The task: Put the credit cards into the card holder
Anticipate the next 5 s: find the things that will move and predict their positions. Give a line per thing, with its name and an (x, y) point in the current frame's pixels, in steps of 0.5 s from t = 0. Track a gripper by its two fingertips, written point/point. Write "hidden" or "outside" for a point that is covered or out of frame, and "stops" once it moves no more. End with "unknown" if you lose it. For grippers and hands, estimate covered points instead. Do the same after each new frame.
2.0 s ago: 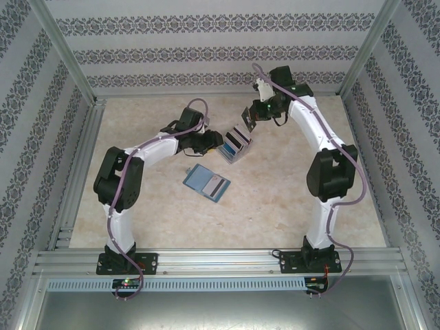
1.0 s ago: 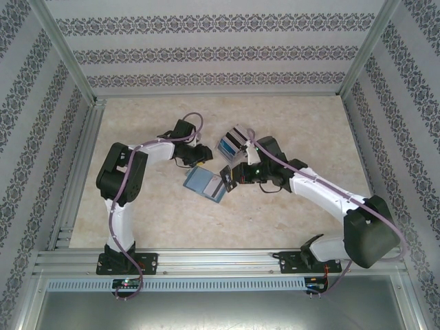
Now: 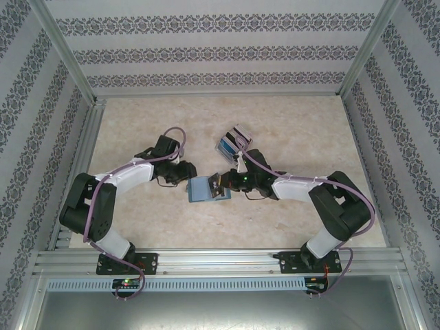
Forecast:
black credit card: (216, 185) (215, 186) (212, 186) (208, 186) (206, 187) (206, 188) stops
robot's left gripper: (188, 178)/(195, 175) (183, 191)/(190, 188) (184, 193)/(189, 191) (184, 193)/(189, 191) (185, 194)/(189, 192) (185, 195)/(187, 195) stops
robot's right gripper: (219, 182)/(220, 183) (218, 184)/(219, 184) (217, 184)/(218, 184) (213, 183)/(214, 184) (210, 187)/(212, 188) (212, 185)/(218, 185) (214, 187)/(220, 187) (214, 186)/(218, 186) (212, 191)/(216, 190) (204, 194)/(207, 194) (203, 193)/(207, 192)

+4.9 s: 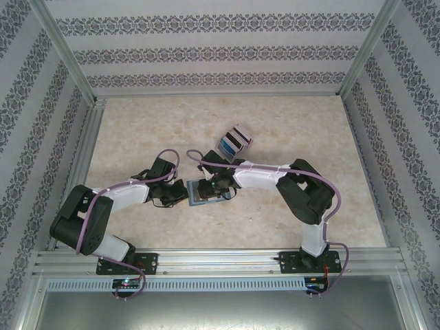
black credit card: (203, 190) (201, 187) (201, 184) (202, 183) (203, 181) stops
blue card holder: (208, 191) (210, 188) (210, 186) (210, 184) stops
robot's left gripper: (187, 197)/(188, 197) (188, 190)/(189, 190) (189, 187)/(189, 187) (190, 185)/(191, 185) (190, 184)/(191, 184) stops
robot's right gripper: (202, 195)/(206, 194) (217, 192)/(222, 191) (218, 188)/(223, 188) (206, 186)/(210, 185) (212, 184)/(217, 184) (207, 179)/(212, 179) (198, 183)/(205, 183) (199, 183)/(207, 183) stops

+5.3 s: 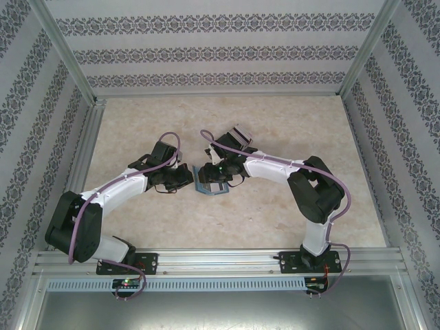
robot's left gripper: (192, 181)/(193, 181) (192, 181)/(193, 181) (192, 181)/(193, 181) (192, 181)/(193, 181) (192, 181)/(193, 181) (192, 181)/(193, 181) (192, 181)/(192, 181) (192, 181)/(192, 181) (183, 185)/(189, 182) (187, 179)/(191, 177) (188, 189)/(188, 189)
robot's right gripper: (201, 180)/(209, 180) (202, 180)/(210, 180) (205, 180)/(214, 180) (209, 178)/(218, 179) (205, 183)/(215, 182) (200, 184)/(210, 183) (198, 184)/(208, 184) (204, 184)/(214, 184) (208, 184)/(218, 184) (210, 185)/(218, 185) (204, 183)/(209, 182)

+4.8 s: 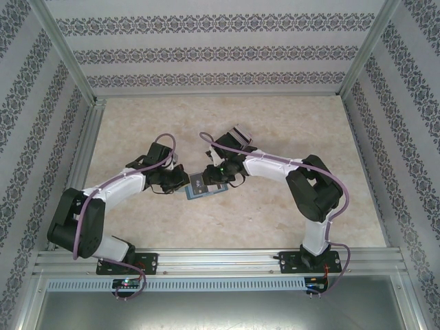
blue card holder: (206, 184) (206, 184) (206, 184) (206, 184) (206, 184) (206, 184) (206, 184) (205, 184) (200, 183) stops
robot's left gripper: (189, 183)/(189, 183) (189, 189)/(189, 189) (189, 189)/(189, 189) (189, 185)/(189, 185) (187, 181)/(192, 178) (188, 184)/(193, 180) (191, 183)/(195, 180) (195, 179)/(195, 179) (193, 176)/(193, 176) (201, 174)/(205, 173) (202, 174)/(208, 172)
robot's right gripper: (206, 182)/(211, 182) (206, 186)/(208, 186) (207, 186)/(208, 186) (207, 186)/(208, 186) (207, 186)/(208, 186) (207, 186)/(208, 186) (207, 186)/(208, 186) (210, 186)/(212, 186) (229, 183)/(232, 183) (217, 182)/(220, 182) (217, 182)/(220, 182)

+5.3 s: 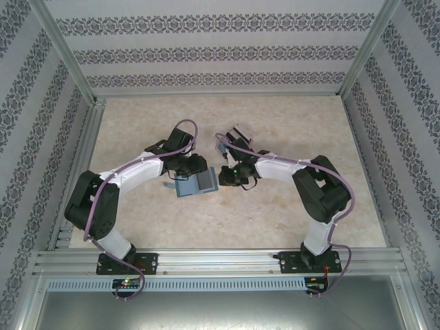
robot's left gripper: (199, 171)/(206, 169) (190, 173)/(197, 171) stops
robot's right gripper: (221, 183)/(224, 183) (242, 156)/(246, 157) (252, 137)/(258, 139) (247, 130)/(255, 132) (241, 133)/(248, 134) (238, 133)/(245, 134) (235, 137)/(242, 137) (235, 135)/(242, 136) (236, 134)/(241, 135) (239, 133)/(242, 133) (242, 129)/(244, 129)

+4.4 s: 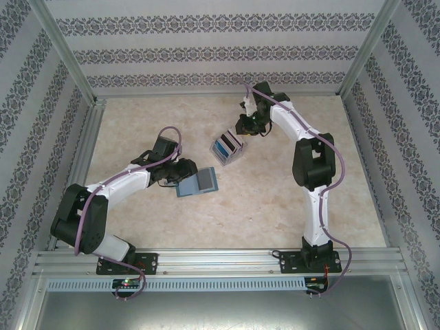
orange credit card: (238, 136) (240, 132) (243, 128) (243, 136) (233, 138) (225, 137) (220, 139) (213, 147) (203, 163) (193, 179) (193, 182)
robot's left gripper: (190, 174)/(196, 171) (190, 174)/(196, 171) (192, 173)/(199, 170) (202, 162)/(208, 157) (211, 148)/(215, 143) (214, 146)/(217, 141) (215, 145)/(217, 141) (215, 147)/(215, 147) (206, 160)/(207, 160) (190, 182)/(191, 182) (190, 185)/(190, 184)
robot's right gripper: (238, 134)/(241, 134) (241, 130)/(243, 130) (247, 126)/(248, 126) (248, 137)/(250, 138) (241, 142)/(242, 142) (227, 140)/(228, 140) (223, 140)/(224, 141) (222, 147)/(224, 149) (221, 161)/(225, 164) (214, 180)/(220, 182) (211, 182)/(216, 184)

